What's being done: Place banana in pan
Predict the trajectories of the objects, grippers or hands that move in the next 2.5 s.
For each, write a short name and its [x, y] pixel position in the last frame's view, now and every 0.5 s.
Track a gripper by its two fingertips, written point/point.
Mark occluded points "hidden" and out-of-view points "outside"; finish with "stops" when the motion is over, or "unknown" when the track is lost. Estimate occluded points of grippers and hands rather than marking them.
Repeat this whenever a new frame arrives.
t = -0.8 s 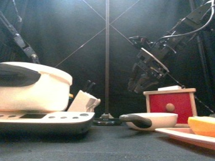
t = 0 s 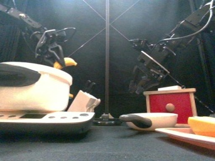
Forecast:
yellow toy banana: [65, 63] [82, 52] [108, 63] [132, 83] [143, 91] [148, 94]
left gripper: [64, 66]/[59, 68] [82, 55]/[76, 58] [108, 67]/[102, 70] [132, 89]/[126, 92] [143, 99]/[137, 100] [147, 98]/[137, 100]
right gripper: [138, 94]/[131, 92] [149, 88]/[142, 86] [159, 88]/[152, 86] [163, 89]/[157, 86] stops

